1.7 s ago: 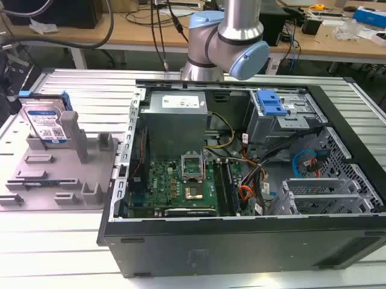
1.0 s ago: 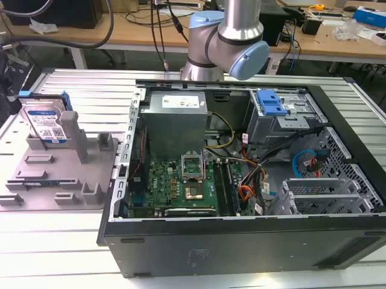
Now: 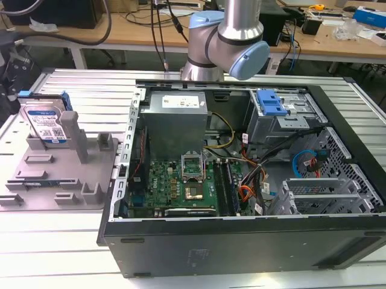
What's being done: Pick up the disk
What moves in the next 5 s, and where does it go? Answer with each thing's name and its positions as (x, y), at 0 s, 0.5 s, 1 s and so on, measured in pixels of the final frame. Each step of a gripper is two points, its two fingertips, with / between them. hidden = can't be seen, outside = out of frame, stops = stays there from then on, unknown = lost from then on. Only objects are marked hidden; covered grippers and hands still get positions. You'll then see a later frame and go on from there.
black robot gripper: (15, 113)/(0, 116) (25, 110)/(0, 114) (30, 107)/(0, 114) (30, 107)/(0, 115) (29, 106)/(0, 116) (29, 105)/(0, 118) (29, 105)/(1, 119) (28, 104)/(1, 121) (28, 104)/(2, 123) (27, 103)/(4, 124) (27, 103)/(6, 124)

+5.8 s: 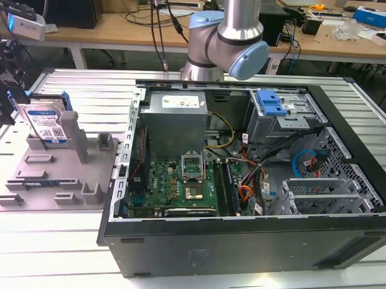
black robot gripper: (25, 103)/(10, 124) (27, 99)/(13, 119) (31, 90)/(15, 104) (36, 81)/(14, 88) (30, 76)/(9, 85) (25, 72)/(4, 83) (24, 73)/(4, 84) (24, 75)/(5, 87) (24, 78)/(6, 89) (24, 80)/(7, 92) (25, 83)/(9, 96)

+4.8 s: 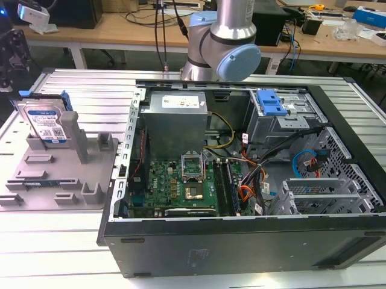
black robot gripper: (24, 81)/(7, 93) (27, 86)/(12, 99) (31, 91)/(17, 105) (33, 94)/(21, 109) (34, 96)/(23, 112) (34, 98)/(24, 114) (33, 101)/(25, 114) (32, 102)/(26, 114) stops

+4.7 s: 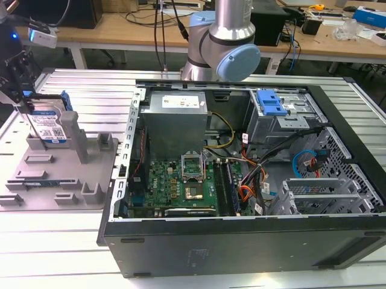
hard disk in blue caddy: (46, 121) (46, 121) (46, 121) (46, 120) (46, 120) (46, 120) (46, 120) (45, 117) (41, 108) (35, 95) (30, 84)
black robot gripper: (32, 104)/(28, 113) (32, 105)/(28, 114) (32, 106)/(29, 114) (31, 107)/(29, 113) (31, 107)/(29, 113) (31, 107)/(29, 113) (31, 107)/(29, 113) (29, 102)/(27, 109) (23, 92)/(21, 99) (16, 77)/(13, 84) (9, 64)/(6, 71)

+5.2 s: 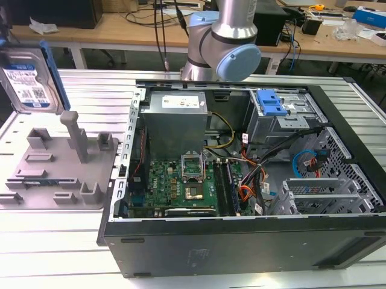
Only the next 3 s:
hard disk in blue caddy: (28, 80) (22, 66) (16, 54) (12, 45) (8, 37) stops

